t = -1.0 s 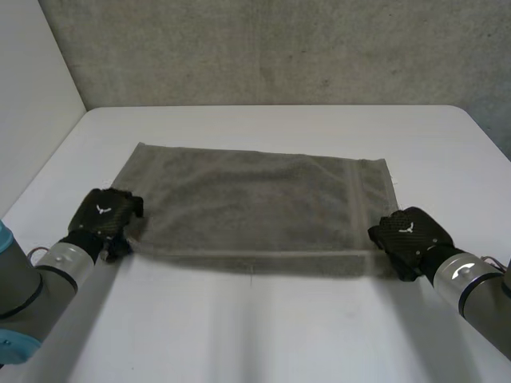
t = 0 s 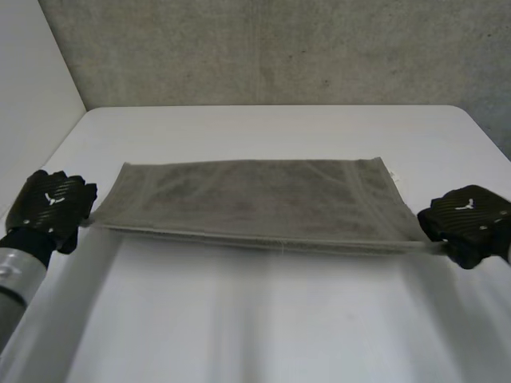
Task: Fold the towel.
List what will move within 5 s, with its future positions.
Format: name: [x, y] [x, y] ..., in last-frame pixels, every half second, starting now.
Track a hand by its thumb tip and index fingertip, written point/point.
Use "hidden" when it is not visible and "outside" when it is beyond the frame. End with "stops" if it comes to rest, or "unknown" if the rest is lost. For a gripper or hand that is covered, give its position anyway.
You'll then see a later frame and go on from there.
grey towel: [260, 207] [266, 228] [264, 212] [262, 208] [289, 214] [335, 225] [318, 222] [292, 229] [272, 226] [262, 229] [255, 239]
left black robot hand: [82, 229]/[90, 208] [98, 234]/[110, 217] [120, 208]/[136, 159] [113, 211]/[130, 143] [111, 220]/[124, 146] [118, 226]/[124, 151] [123, 229]/[125, 153] [177, 225]/[190, 145] [184, 203]/[196, 118] [193, 215]/[203, 133] [224, 257]/[237, 185]
right black robot hand: [444, 251]/[427, 234] [429, 217]/[410, 206] [403, 178]/[380, 131] [407, 202]/[380, 147] outside outside [319, 164]/[296, 140] [355, 252]/[330, 209] [301, 247]/[279, 213] [279, 229]/[258, 189] [319, 245]/[295, 176]

